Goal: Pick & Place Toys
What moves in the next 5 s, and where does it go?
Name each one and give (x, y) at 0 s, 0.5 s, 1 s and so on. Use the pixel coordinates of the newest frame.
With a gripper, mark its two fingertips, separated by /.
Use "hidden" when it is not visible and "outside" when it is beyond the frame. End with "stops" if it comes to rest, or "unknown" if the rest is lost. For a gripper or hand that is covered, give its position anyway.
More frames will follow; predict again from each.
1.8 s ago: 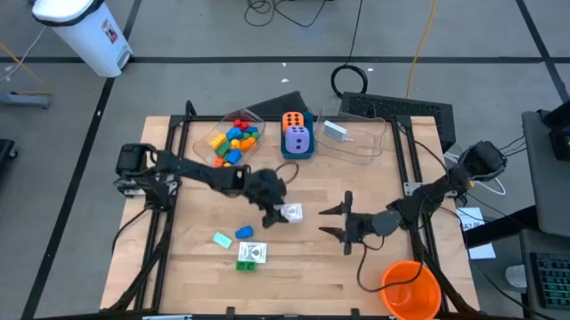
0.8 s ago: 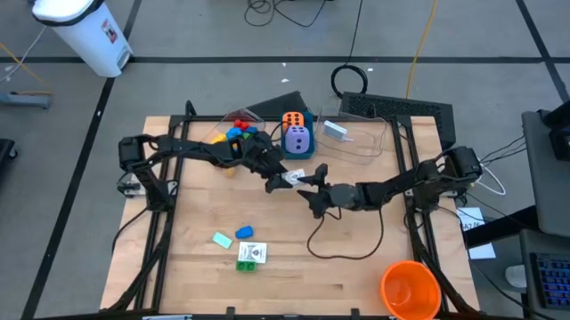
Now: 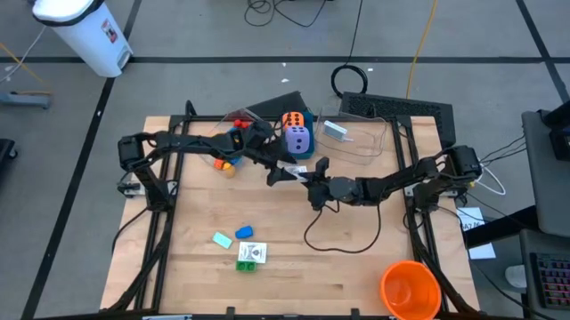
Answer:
white card box: (296, 174) (305, 162) (336, 132) (348, 121) (354, 114) (357, 117) (355, 124) (354, 124) hidden hidden hidden
orange bowl: (411, 290) (411, 290) (411, 290) (411, 290) (411, 290) (411, 290) (410, 291) (410, 290) (407, 283) (405, 278) (405, 278)
robot's left gripper: (296, 165)/(295, 180) (297, 149)/(296, 169) (294, 156)/(290, 179) (302, 194)/(294, 216) (309, 211)/(300, 232) stops
robot's right gripper: (298, 178)/(299, 175) (308, 168)/(309, 165) (340, 139)/(342, 136) (351, 127)/(354, 124) (356, 121)/(359, 119) (360, 124)/(363, 122) (358, 130)/(360, 128) (357, 130)/(360, 128) (357, 130)/(360, 128) (357, 131)/(361, 128) (354, 127)/(357, 124)

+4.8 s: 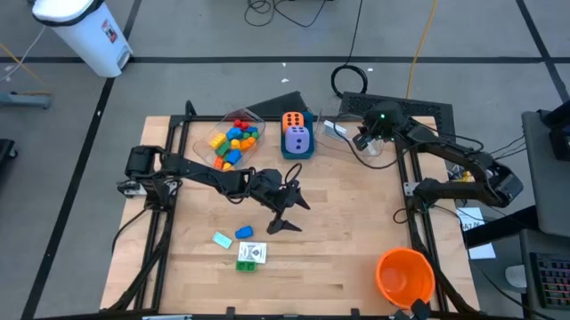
blue toy block: (244, 232) (244, 232) (244, 232) (244, 232) hidden (247, 231) (256, 226) (266, 221) (274, 219) (282, 221) (290, 222)
robot's left gripper: (310, 210)/(301, 231) (308, 204)/(301, 227) (278, 199)/(276, 222) (254, 207)/(260, 229) (242, 215)/(250, 235) (243, 218)/(249, 238) (244, 222)/(246, 231) (251, 210)/(253, 217) (285, 217)/(285, 226) (295, 223)/(295, 231) (299, 222)/(298, 231)
robot's right gripper: (358, 128)/(361, 125) (338, 144)/(339, 140) (323, 193)/(322, 187) (314, 214)/(313, 208) (312, 221)/(310, 216) (312, 223)/(311, 217) (312, 223)/(311, 217) (312, 223)/(311, 217) (309, 241)/(306, 233) (303, 243)/(299, 229) (300, 235)/(298, 225)

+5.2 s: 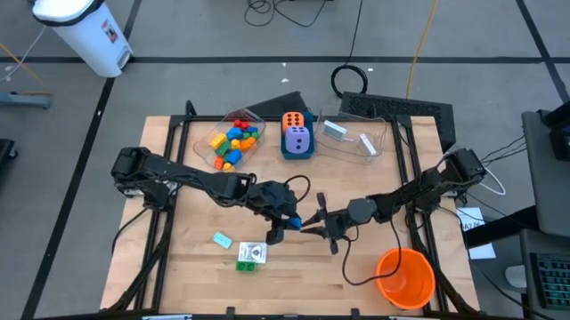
blue toy block: (293, 222) (294, 223) (296, 224) (297, 225) (295, 218) (290, 212) (288, 207) (288, 200) (295, 196) (300, 195) (300, 195)
robot's left gripper: (300, 222)/(299, 230) (303, 225)/(302, 233) (303, 227)/(302, 234) (306, 225)/(304, 233) (306, 224)/(305, 232) (304, 207)/(301, 224) (281, 190)/(280, 207) (290, 191)/(292, 208) (294, 182)/(297, 201) (304, 186)/(305, 205) (308, 186)/(310, 204)
robot's right gripper: (298, 228)/(298, 223) (297, 226)/(297, 226) (298, 230)/(297, 226) (298, 228)/(296, 222) (297, 224)/(296, 223) (295, 215)/(295, 215) (293, 206)/(293, 206) (293, 203)/(293, 203) (297, 200)/(297, 200) (306, 197)/(306, 197) (307, 200)/(307, 200)

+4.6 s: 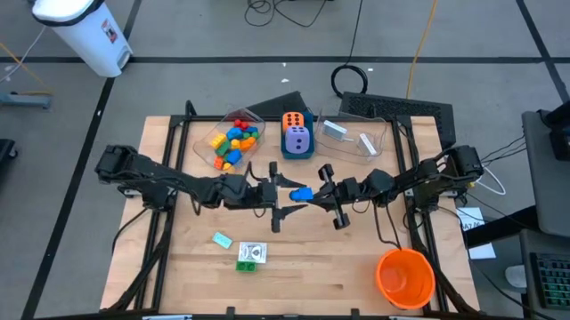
blue toy block: (301, 195) (300, 195) (299, 195) (293, 191) (260, 166) (237, 147) hidden hidden hidden (208, 156) (208, 156)
robot's left gripper: (307, 187)/(308, 205) (308, 187)/(309, 205) (305, 191)/(305, 201) (301, 190)/(301, 199) (264, 158)/(267, 167) (232, 137)/(237, 144) (214, 142)/(219, 147) (212, 148)/(217, 151) (211, 147)/(218, 153) (226, 126)/(232, 131) (231, 121)/(234, 131)

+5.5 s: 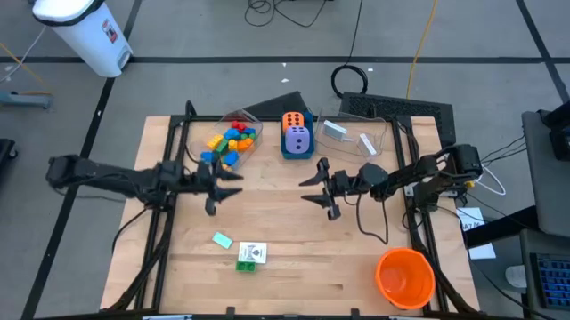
light turquoise toy block: (222, 240) (222, 240) (222, 240) (222, 240) (222, 240) (222, 240) (222, 240) (222, 241) (223, 242) (226, 208) (231, 178)
robot's left gripper: (244, 176)/(243, 188) (246, 220)/(244, 231) (236, 232)/(234, 243) (227, 237)/(224, 247) (227, 236)/(223, 246) (225, 235)/(222, 245) (224, 233)/(221, 244) (224, 238)/(223, 242) (224, 241)/(224, 243) (228, 224)/(228, 224) (230, 161)/(230, 162)

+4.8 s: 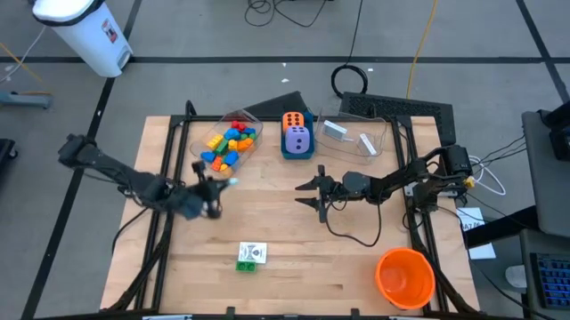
light turquoise toy block: (229, 183) (234, 169) (240, 156) (243, 149) (242, 152) stops
robot's left gripper: (231, 185)/(232, 187) (235, 145)/(236, 146) (241, 140)/(242, 141) (245, 141)/(247, 145) (243, 130)/(248, 138) (237, 131)/(241, 138) (255, 180)/(255, 188) (257, 231)/(253, 239) (253, 243)/(250, 250) (246, 252)/(243, 260) (249, 240)/(247, 247)
robot's right gripper: (294, 198)/(295, 189) (294, 198)/(295, 189) (295, 199)/(295, 189) (295, 199)/(295, 190) (295, 199)/(295, 190) (295, 199)/(295, 190) (295, 199)/(295, 190) (294, 203)/(294, 193) (295, 211)/(295, 202) (296, 212)/(295, 203) (295, 206)/(296, 197)

